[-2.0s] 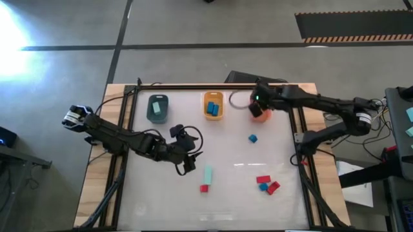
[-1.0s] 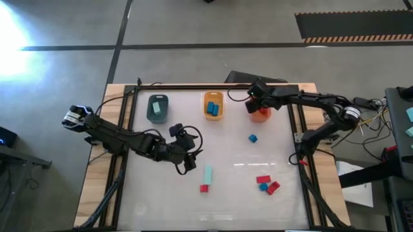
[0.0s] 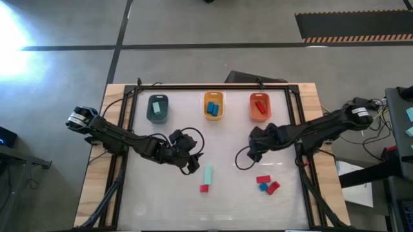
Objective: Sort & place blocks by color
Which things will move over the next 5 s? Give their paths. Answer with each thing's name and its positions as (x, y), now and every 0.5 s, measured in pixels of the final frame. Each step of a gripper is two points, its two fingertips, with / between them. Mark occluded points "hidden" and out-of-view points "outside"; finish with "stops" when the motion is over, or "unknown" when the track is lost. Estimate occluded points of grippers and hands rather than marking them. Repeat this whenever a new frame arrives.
small blue block: hidden hidden hidden hidden hidden (243, 140) (228, 127) (216, 116) hidden hidden (216, 100)
robot's left gripper: (197, 143)/(203, 153) (197, 140)/(203, 150) (197, 138)/(203, 148) (197, 136)/(203, 146) (197, 134)/(202, 145) (195, 128)/(199, 140) (197, 125)/(201, 137) (191, 119)/(196, 132) (187, 117)/(193, 130) (187, 118)/(193, 130) (182, 125)/(189, 135)
robot's right gripper: (253, 145)/(257, 140) (252, 140)/(255, 135) (250, 140)/(256, 135) (247, 140)/(255, 134) (247, 139)/(250, 136) (240, 141)/(243, 138) (229, 137)/(232, 134) (211, 108)/(214, 104) (211, 98)/(213, 95) (211, 100)/(217, 94) (216, 120)/(219, 113)

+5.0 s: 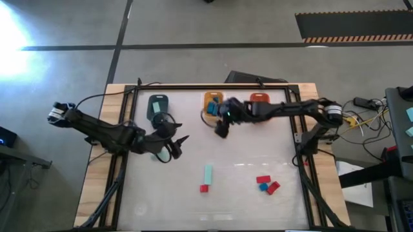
mint rectangular block: (160, 155) hidden hidden hidden hidden hidden hidden hidden hidden hidden (161, 111)
robot's left gripper: (182, 125)/(189, 135) (158, 149)/(166, 155) (158, 149)/(167, 155) (157, 148)/(166, 154) (158, 150)/(165, 154) (161, 151)/(165, 153) (177, 133)/(180, 137) (164, 104)/(168, 107) (155, 98)/(159, 101) (158, 96)/(163, 99) (160, 97)/(164, 100)
robot's right gripper: (216, 120)/(219, 113) (220, 134)/(222, 127) (222, 135)/(225, 129) (222, 139)/(224, 132) (222, 141)/(225, 134) (226, 144)/(228, 137) (234, 156)/(235, 149) stops

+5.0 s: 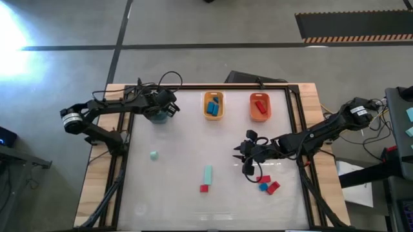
robot's left gripper: (160, 97)/(164, 100) (160, 97)/(165, 100) (163, 102)/(170, 107) (180, 111)/(185, 119) (186, 112)/(191, 121) stops
robot's right gripper: (233, 156)/(234, 150) (233, 156)/(234, 150) (236, 171)/(236, 166) (253, 185)/(255, 181) (275, 182)/(277, 177) (272, 172)/(274, 167) (269, 175)/(272, 167) (268, 181)/(269, 170) (269, 181)/(270, 170) (267, 183)/(267, 173) (266, 181)/(267, 175)

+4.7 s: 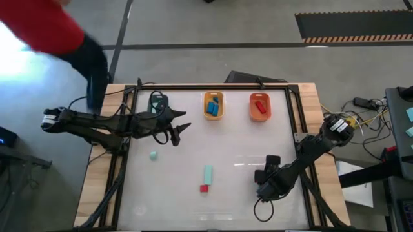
robot's left gripper: (186, 113)/(191, 122) (186, 113)/(191, 122) (186, 113)/(191, 122) (186, 113)/(191, 122) (186, 113)/(191, 122) (186, 113)/(191, 122) (179, 123)/(185, 130) (149, 146)/(158, 150) (148, 153)/(156, 157) (149, 154)/(157, 158) (151, 155)/(156, 157)
robot's right gripper: (267, 182)/(267, 173) (266, 180)/(266, 174) (263, 166)/(264, 161) (252, 133)/(253, 128) (259, 105)/(261, 101) (259, 105)/(262, 99) (249, 109)/(252, 104) (243, 121)/(244, 116) (243, 128)/(244, 124) stops

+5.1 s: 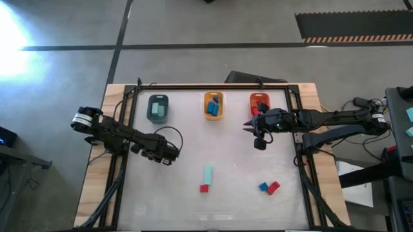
robot's left gripper: (151, 155)/(155, 157) (158, 154)/(162, 156) (168, 133)/(172, 135) (162, 110)/(166, 112) (156, 99)/(160, 101) (154, 99)/(160, 101) (156, 100)/(162, 102) (170, 112)/(176, 117) (183, 130)/(187, 136) (189, 140)/(191, 147) (192, 149)/(194, 156)
robot's right gripper: (244, 128)/(244, 125) (244, 128)/(244, 125) (244, 128)/(244, 125) (244, 128)/(244, 125) (244, 128)/(245, 125) (244, 129)/(245, 125) (244, 129)/(245, 125) (245, 130)/(245, 126) (246, 135)/(246, 132) (247, 149)/(248, 146) (252, 163)/(252, 161)

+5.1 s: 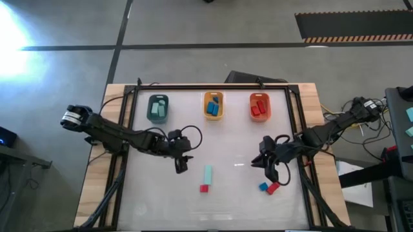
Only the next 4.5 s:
blue cube: (263, 187) (263, 187) (263, 187) hidden hidden hidden hidden hidden hidden (211, 121)
robot's right gripper: (252, 165)/(252, 163) (255, 170)/(255, 168) (262, 173)/(262, 171) (265, 182)/(264, 177) (267, 190)/(262, 178) (264, 193)/(260, 181) (265, 193)/(260, 182) (263, 191)/(261, 186) (241, 165)/(240, 160) (211, 124)/(211, 119)

